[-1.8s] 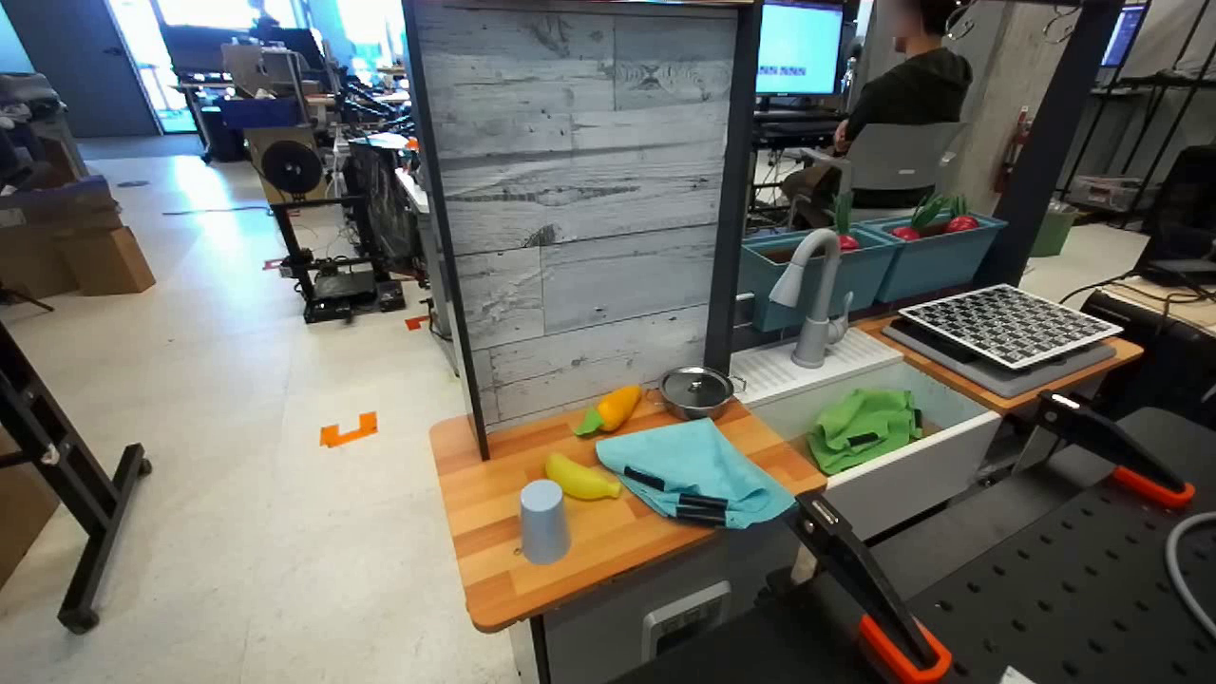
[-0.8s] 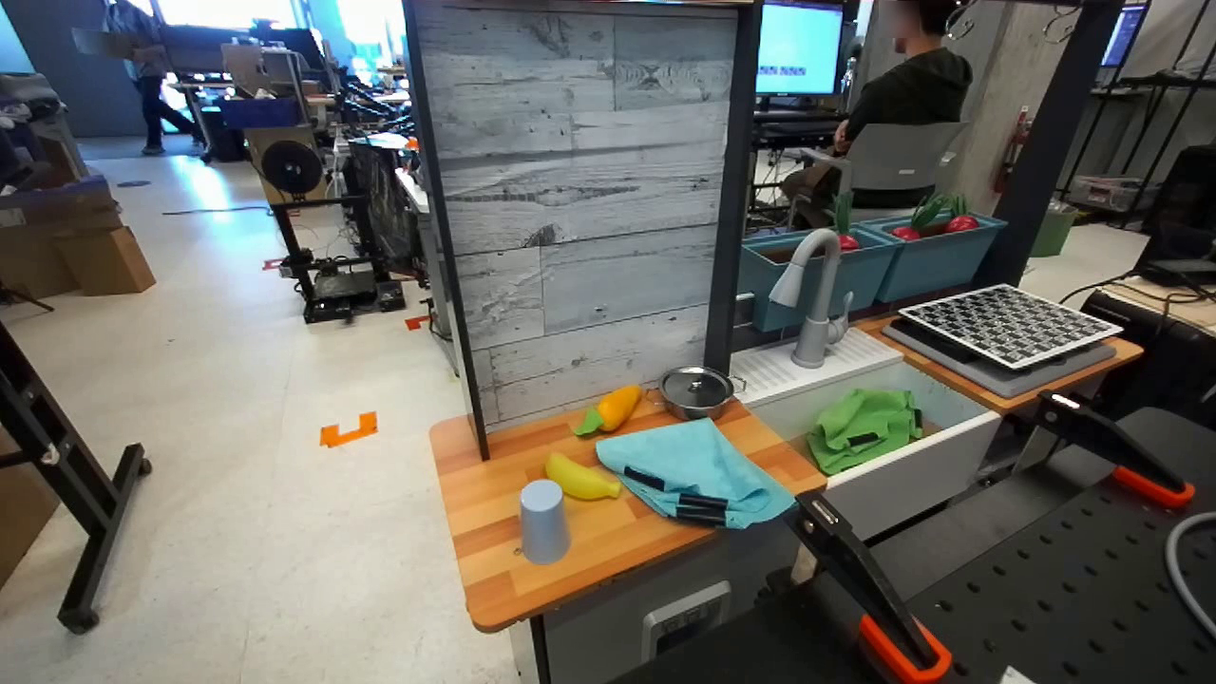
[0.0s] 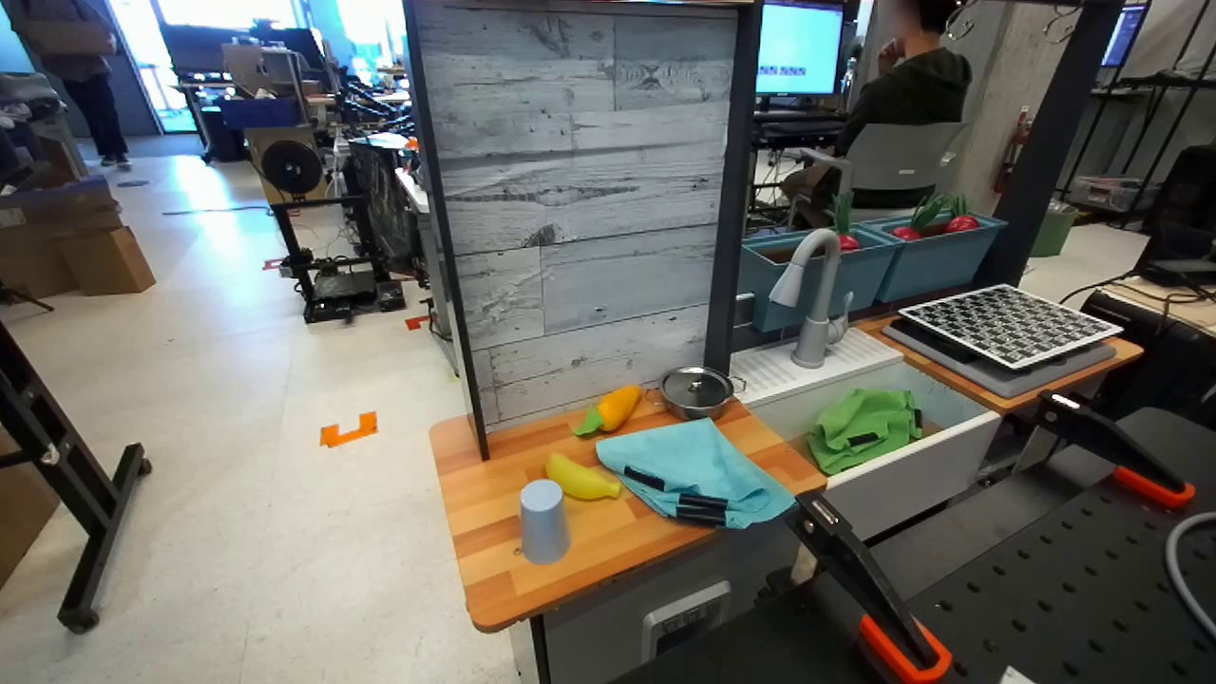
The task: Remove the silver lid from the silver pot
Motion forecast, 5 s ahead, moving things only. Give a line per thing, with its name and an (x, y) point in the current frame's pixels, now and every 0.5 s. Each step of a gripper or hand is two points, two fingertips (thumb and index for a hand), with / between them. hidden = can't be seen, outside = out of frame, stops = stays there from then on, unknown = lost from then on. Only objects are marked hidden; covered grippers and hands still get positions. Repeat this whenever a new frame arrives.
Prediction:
cardboard box: (67, 36) (79, 37) (91, 39) (102, 39) (96, 31) (90, 22) (83, 25) (131, 95) (182, 223) (190, 381) (191, 467)
human hand on the left: outside outside outside outside outside outside outside (76, 137)/(61, 154) (106, 185)/(87, 202) (161, 296)/(140, 311) (196, 298)/(198, 314)
human hand on the right: outside outside outside outside outside (177, 10)/(184, 27) outside (182, 57)/(230, 101) (156, 165)/(201, 194) (141, 345)/(166, 379) (272, 303)/(284, 333)
gripper: outside (1034, 192)/(950, 197) (900, 288)/(816, 286) (831, 349)/(755, 344) (782, 372)/(713, 363) (745, 380)/(679, 369) (737, 392)/(680, 382) (714, 395)/(694, 392) (702, 394)/(701, 394) (719, 389)/(686, 384) (738, 380)/(675, 369)

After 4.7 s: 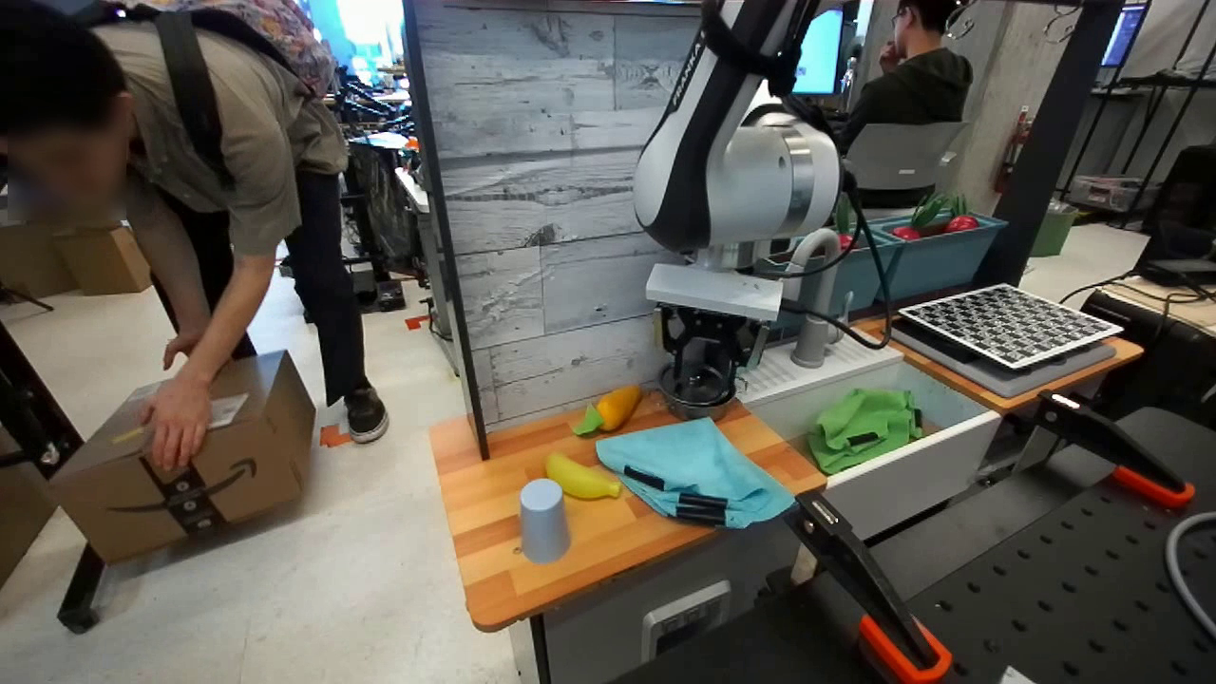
silver lid: (697, 386) (697, 386) (697, 386) (700, 386) (694, 385) (688, 384) (691, 384) (693, 384) (693, 381) (692, 376) (685, 411)
floral and black backpack: (262, 42) hidden hidden hidden (105, 481) (126, 623) stops
human hand on the left: (186, 355)/(165, 369) (204, 248)/(226, 267) (84, 102)/(130, 141) outside (130, 174)/(115, 192) (431, 239)/(426, 268) outside outside outside outside outside
human hand on the right: (144, 422)/(156, 467) (383, 199)/(396, 216) outside outside outside outside outside outside outside outside outside
gripper: (729, 385)/(680, 376) (738, 380)/(676, 368) (722, 379)/(691, 374) (707, 375)/(706, 375) (724, 376)/(695, 371) (740, 372)/(678, 364) (735, 376)/(672, 367) (715, 385)/(688, 382) (705, 385)/(692, 383) (698, 376)/(684, 374) (689, 406)/(673, 406)

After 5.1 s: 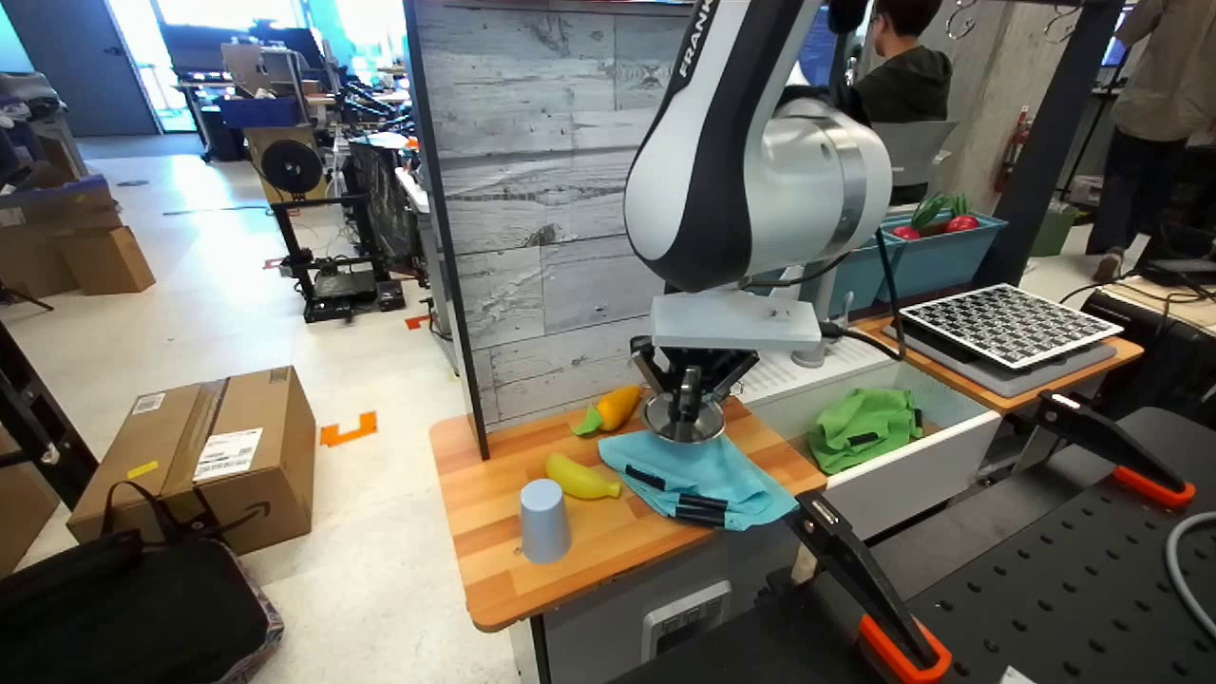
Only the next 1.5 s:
silver lid: (684, 416) (698, 452) (698, 458) (697, 463)
gripper: (691, 415)/(675, 415) (706, 449)/(690, 451) (722, 459)/(690, 463) (736, 446)/(666, 457)

